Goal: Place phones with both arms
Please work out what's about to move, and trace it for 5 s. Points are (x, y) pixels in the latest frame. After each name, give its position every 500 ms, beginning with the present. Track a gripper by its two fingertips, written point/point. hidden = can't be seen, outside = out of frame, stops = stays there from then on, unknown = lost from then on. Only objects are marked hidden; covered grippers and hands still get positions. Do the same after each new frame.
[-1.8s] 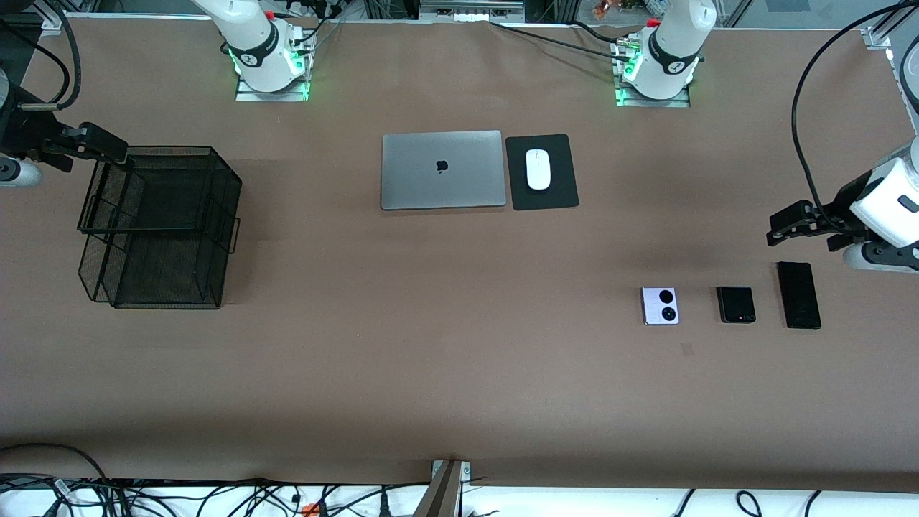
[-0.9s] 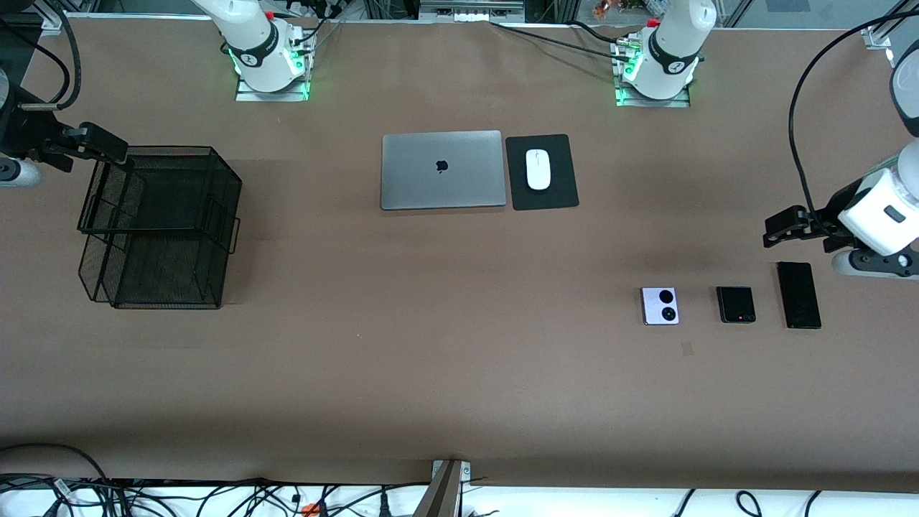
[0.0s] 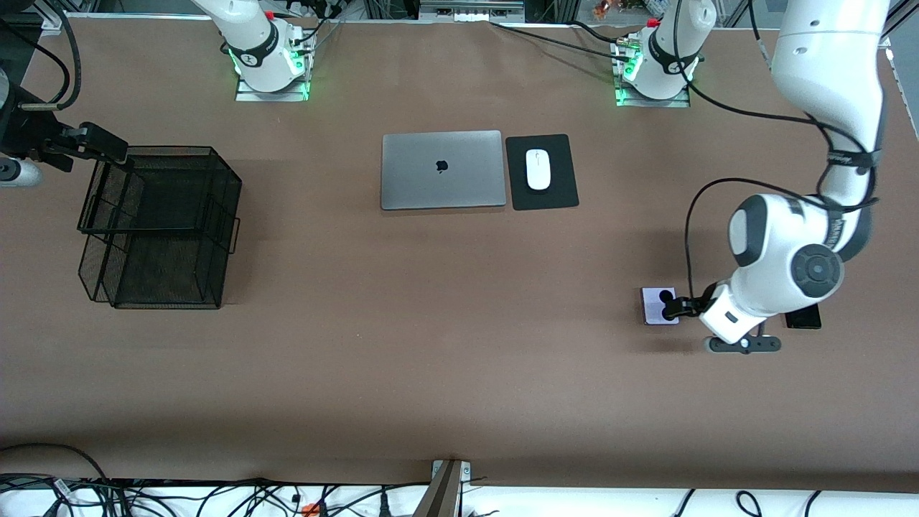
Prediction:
lavender folded phone: (661, 306) (661, 306) (661, 306) (661, 306) (662, 311) (641, 316) (568, 307) (484, 296) hidden hidden hidden
robot's left gripper: (670, 314)/(710, 313) (647, 311)/(684, 308) (643, 311)/(680, 308) (641, 310)/(677, 308) (643, 312)/(674, 310) (637, 332)/(670, 329) (550, 311)/(586, 304) (461, 300)/(496, 292) (427, 291)/(460, 284) stops
robot's right gripper: (72, 167)/(128, 168) (72, 167)/(128, 168) (73, 166)/(129, 168) (74, 164)/(130, 165) (74, 164)/(130, 165) (75, 164)/(130, 166) (75, 165)/(131, 166) (77, 164)/(132, 166) (91, 175)/(145, 176) (94, 178)/(147, 179) (99, 180)/(152, 180)

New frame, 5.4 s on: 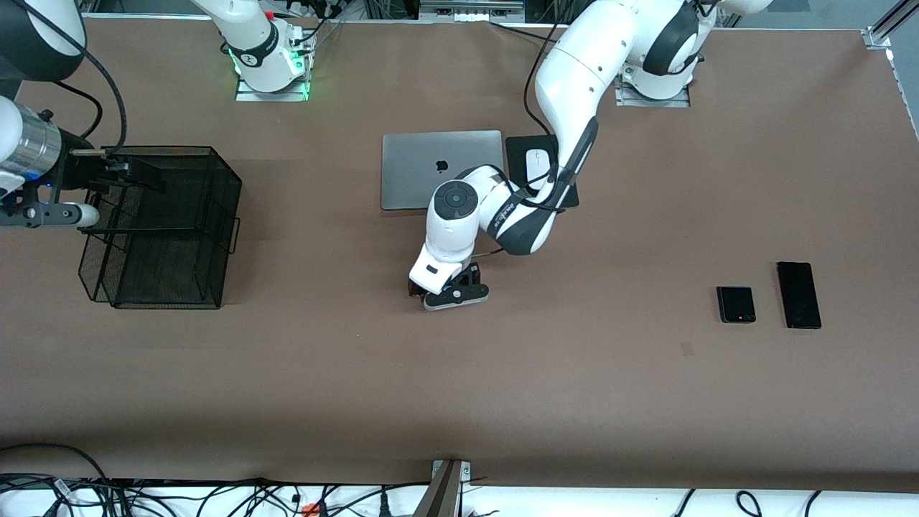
lavender folded phone: hidden (442, 289) (442, 289) (442, 289) hidden hidden hidden hidden (282, 270) (166, 227) (104, 200)
small black folded phone: (735, 304) (735, 304) (735, 304) (735, 304) (735, 304) (735, 305) (735, 305) (735, 306) (715, 307) (671, 308) (614, 307)
robot's left gripper: (422, 297)/(460, 290) (516, 314)/(561, 300) (668, 315)/(716, 305) (709, 320)/(752, 316) (738, 309)/(780, 310) (728, 303)/(767, 303) (715, 297)/(752, 296) (715, 299)/(747, 298) (718, 310)/(749, 310) (677, 305)/(710, 305) (601, 297)/(635, 293)
robot's right gripper: (109, 189)/(161, 189) (141, 223)/(192, 221) (266, 257)/(312, 246) (377, 289)/(418, 278) (412, 304)/(449, 294) (423, 296)/(459, 286) (425, 296)/(457, 286) (378, 292)/(414, 289) (243, 275)/(285, 279) (116, 245)/(158, 246) (93, 178)/(131, 181)

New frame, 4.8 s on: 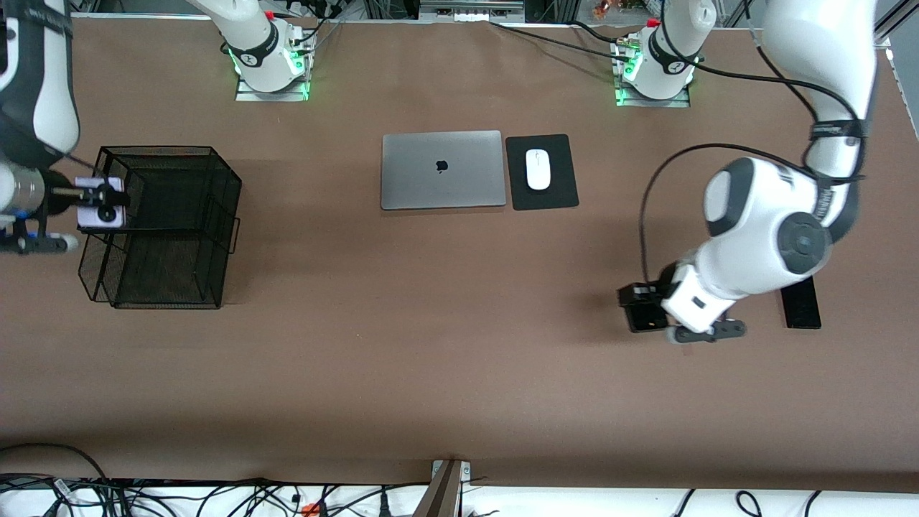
lavender folded phone: (99, 203) (111, 198) (123, 193) (125, 192) (126, 192) hidden (126, 192) stops
small black folded phone: (645, 309) (570, 304) (496, 299) (474, 293) (455, 286) stops
robot's left gripper: (621, 301)/(655, 298) (579, 291)/(613, 286) (475, 293)/(508, 287) (438, 279)/(468, 275) (436, 279)/(468, 276) (451, 297)/(489, 291) (619, 316)/(665, 304) (787, 302)/(834, 299) (825, 289)/(866, 288) (792, 293)/(830, 292) (784, 292)/(821, 292)
robot's right gripper: (83, 200)/(125, 202) (104, 177)/(138, 179) (100, 186)/(138, 188) (84, 194)/(134, 193) (116, 227)/(166, 224) (165, 248)/(213, 246) (240, 268)/(283, 265) (360, 283)/(401, 280) (429, 291)/(467, 291) stops

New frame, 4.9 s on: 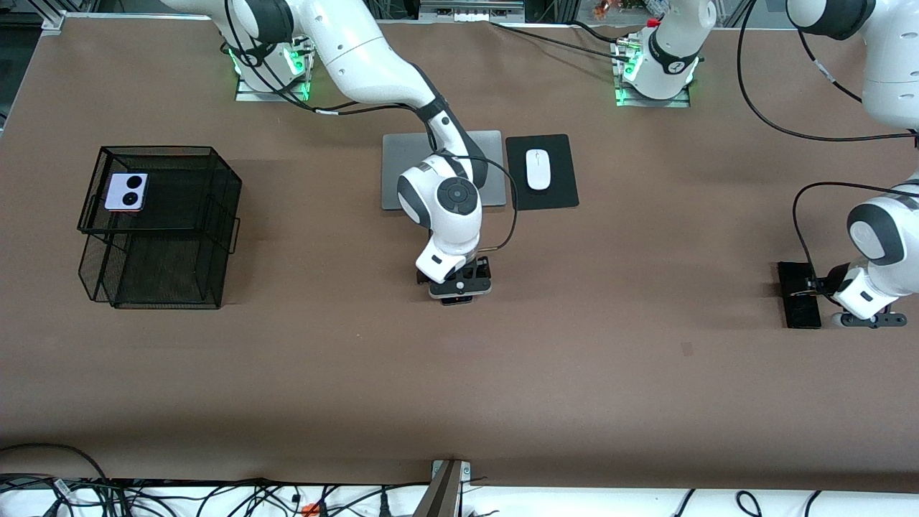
small black folded phone: (454, 286) (454, 286) (447, 289) (346, 292) hidden (126, 280) (137, 279) (147, 277) (152, 276) (154, 274) hidden
long black smartphone: (798, 294) (798, 294) (798, 294) (813, 300) (679, 300) (542, 303) (498, 298) (457, 293) (448, 292) stops
robot's left gripper: (787, 293)/(824, 292) (779, 292)/(815, 292) (782, 293)/(812, 293) (795, 295)/(829, 299) (681, 298)/(718, 297) (520, 299)/(554, 296) (448, 289)/(479, 287) (432, 287)/(462, 284) (432, 291)/(461, 285) (427, 290)/(462, 285) (463, 310)/(502, 299)
robot's right gripper: (436, 289)/(472, 286) (433, 287)/(470, 287) (430, 289)/(462, 290) (330, 275)/(367, 282) (178, 276)/(219, 280) (109, 273)/(147, 274) (131, 271)/(165, 274) (133, 268)/(169, 273) (135, 272)/(176, 275) (152, 281)/(201, 280) (220, 278)/(268, 278)

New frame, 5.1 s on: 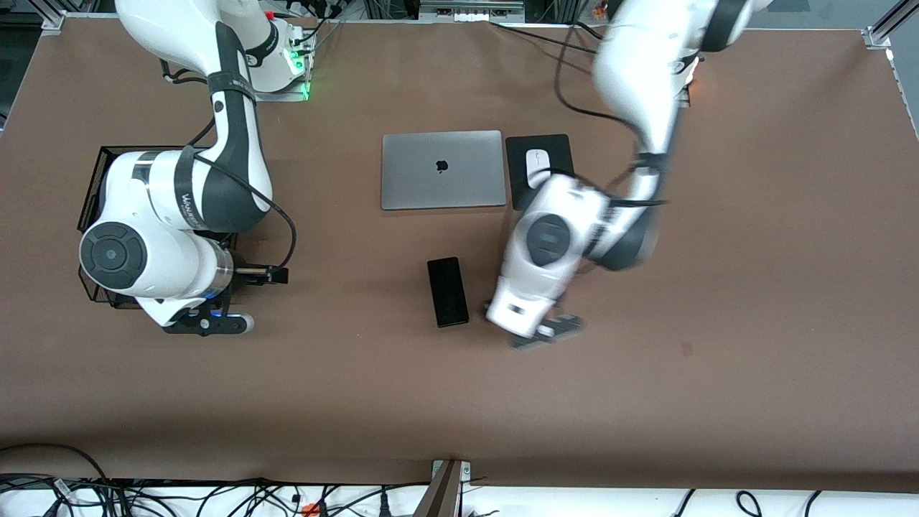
long black smartphone: (448, 292) (448, 292) (448, 292) (448, 292) (448, 292) (448, 292) (416, 291) (325, 270) (212, 225) (144, 183) (146, 163)
robot's left gripper: (495, 318)/(535, 306) (714, 305)/(764, 299) (815, 271)/(870, 272) (795, 262)/(853, 265) (764, 241)/(819, 247) (766, 242)/(821, 249) (773, 240)/(829, 246) (770, 240)/(826, 247) stops
robot's right gripper: (230, 277)/(277, 279) (299, 290)/(342, 290) (395, 287)/(435, 285) (419, 291)/(456, 290) (425, 289)/(462, 288) (431, 289)/(463, 286) (413, 289)/(446, 288) (311, 257)/(348, 265) (167, 209)/(208, 218) (125, 167)/(161, 174) (131, 149)/(163, 155)

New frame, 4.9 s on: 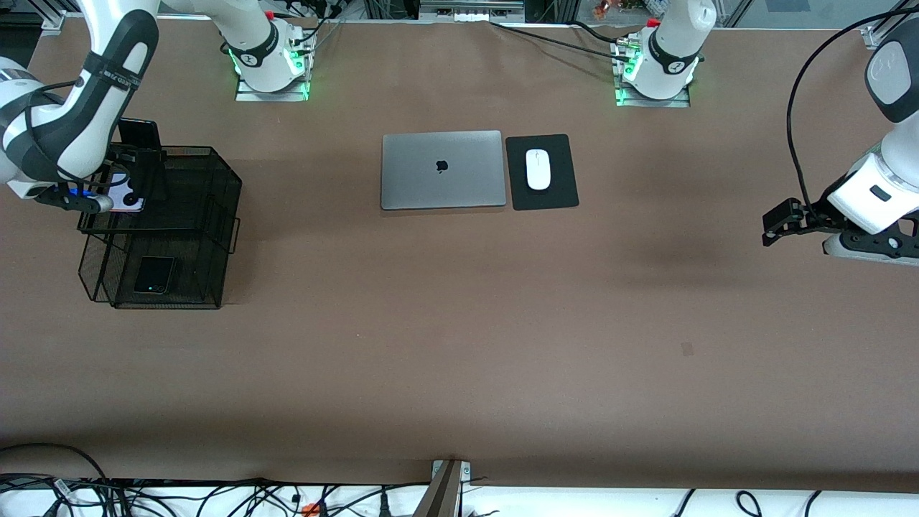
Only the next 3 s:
long black smartphone: (142, 159) (158, 174) (174, 189) (180, 192) stops
robot's right gripper: (130, 148)/(163, 155) (147, 163)/(177, 170) (159, 176)/(189, 182) (139, 189)/(179, 193) (91, 202)/(147, 199) (116, 216)/(167, 211) (130, 224)/(182, 218)

